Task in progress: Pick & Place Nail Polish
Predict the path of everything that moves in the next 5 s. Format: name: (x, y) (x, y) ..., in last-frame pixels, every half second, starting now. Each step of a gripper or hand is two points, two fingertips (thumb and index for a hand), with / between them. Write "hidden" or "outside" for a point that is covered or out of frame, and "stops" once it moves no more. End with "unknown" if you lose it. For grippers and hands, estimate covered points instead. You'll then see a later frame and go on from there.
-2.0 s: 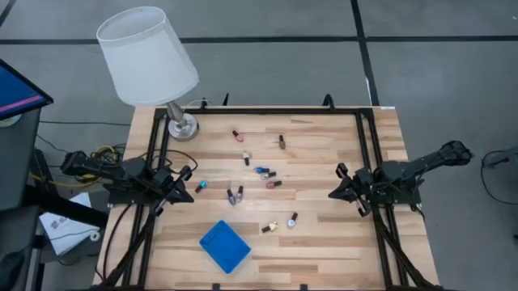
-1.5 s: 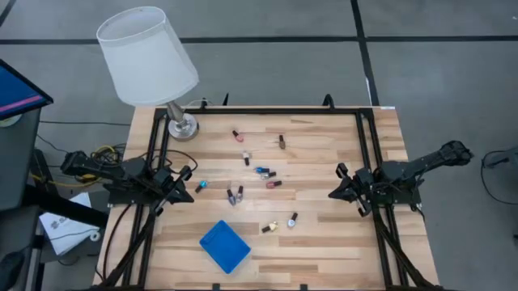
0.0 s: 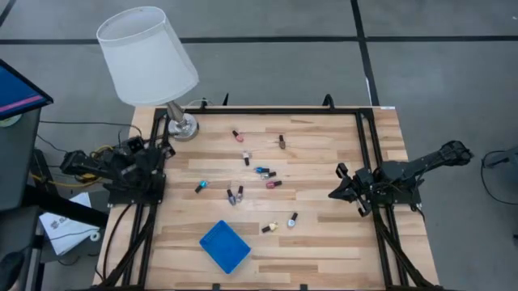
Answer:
teal nail polish bottle: (201, 187) (201, 187) (201, 187) (201, 187) hidden hidden (215, 193) (216, 223) (223, 239) (223, 247) (225, 249)
robot's left gripper: (157, 149)/(157, 149) (216, 176)/(216, 176) (196, 187)/(200, 191) (193, 186)/(200, 191) (197, 189)/(205, 196) (197, 190)/(200, 192) (208, 189)/(210, 191) (210, 230)/(210, 232) (218, 245)/(218, 247) (218, 243)/(218, 250) (231, 186)/(231, 195)

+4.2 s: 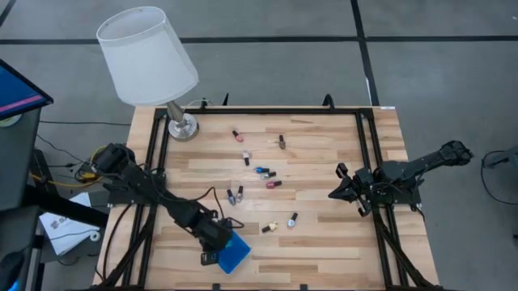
lavender nail polish bottle: (231, 197) (231, 197) (231, 197) (231, 197) (231, 197) (231, 197) (231, 197) (231, 195) (226, 211) (225, 243) (224, 244)
robot's left gripper: (218, 245)/(218, 249) (222, 221)/(225, 229) (234, 179)/(232, 188) (233, 186)/(229, 194) (234, 189)/(228, 196) (233, 192)/(228, 198) (229, 196)/(225, 200) (226, 189)/(226, 191) (222, 214)/(221, 217) (221, 242)/(221, 245) (218, 245)/(219, 249)

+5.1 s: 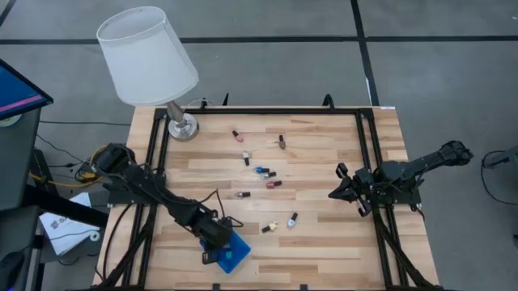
pale mauve nail polish bottle: (243, 195) (243, 195) (243, 195) hidden hidden hidden hidden hidden hidden hidden (223, 238)
robot's left gripper: (219, 245)/(219, 250) (233, 192)/(235, 201) (242, 181)/(244, 190) (247, 190)/(248, 199) (247, 192)/(247, 194) (247, 186)/(247, 188) (230, 225)/(230, 228) (230, 242)/(230, 244) (228, 238)/(227, 241) (229, 235)/(228, 241) (237, 183)/(240, 192)

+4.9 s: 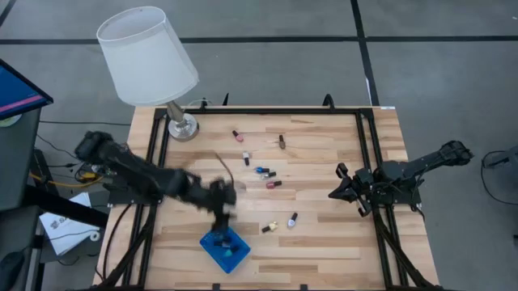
coral pink nail polish bottle: (238, 136) (238, 136) (238, 136) (238, 136) (238, 136) (238, 138) (238, 139) (240, 142) (233, 214) hidden hidden
robot's left gripper: (236, 206)/(237, 215) (230, 129)/(235, 137) (237, 126)/(240, 135) (241, 131)/(242, 140) (235, 139)/(236, 147) (235, 140)/(236, 145) (232, 144)/(233, 146) (237, 143)/(237, 146) (229, 213)/(228, 216) (222, 246)/(221, 249) (223, 249)/(221, 252)

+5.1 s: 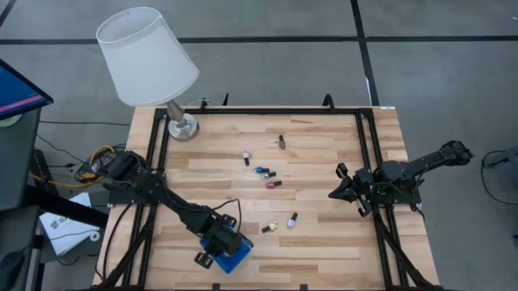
off-white nail polish bottle: (246, 158) (246, 158) (246, 158) (246, 158) (246, 158) hidden hidden hidden (270, 123) (273, 119) (273, 117)
brown nail polish bottle: (282, 142) (282, 142) (282, 142) (282, 142) (282, 142) (282, 142) (282, 142) (282, 142) (283, 150) stops
robot's left gripper: (223, 249)/(221, 253) (229, 230)/(227, 236) (243, 143)/(247, 147) (247, 155)/(256, 157) (245, 156)/(255, 155) (240, 166)/(251, 165) (239, 163)/(247, 162) (240, 163)/(242, 163) (244, 153)/(245, 153) (247, 134)/(250, 136) (201, 119)/(201, 119)
robot's right gripper: (329, 196)/(329, 196) (329, 196)/(329, 196) (329, 196)/(329, 196) (329, 196)/(329, 196) (329, 196)/(329, 196) (329, 196)/(329, 196) (329, 196)/(329, 196) (329, 196)/(329, 196) (329, 196)/(329, 196) (329, 196)/(329, 196) (340, 169)/(340, 169)

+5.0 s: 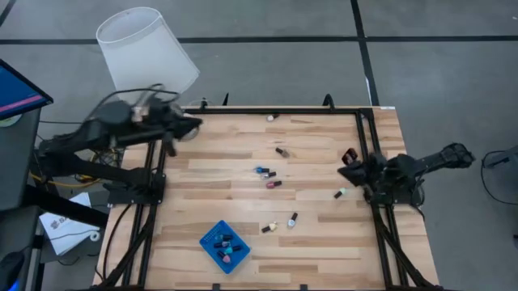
human hand: outside outside outside outside (316, 284)/(321, 279) (286, 253)/(289, 247) (288, 252)/(291, 247) (289, 252)/(292, 246) (287, 260)/(290, 254) (289, 265)/(293, 260) outside
robot's left gripper: (201, 119)/(201, 119) (186, 133)/(186, 133) (191, 146)/(191, 146) (194, 156)/(194, 156) (196, 159)/(196, 159) (196, 159)/(196, 159) (196, 159)/(196, 159) (196, 159)/(196, 159) (196, 159)/(196, 159) (196, 159)/(196, 159) (201, 165)/(201, 165)
robot's right gripper: (340, 169)/(340, 169) (360, 127)/(360, 127) (347, 108)/(347, 108) (318, 85)/(318, 85) (283, 85)/(284, 84) (269, 104)/(268, 93) (274, 115)/(272, 107) (274, 106)/(274, 105) (272, 117)/(272, 117) (276, 119)/(276, 119) (277, 128)/(280, 123)

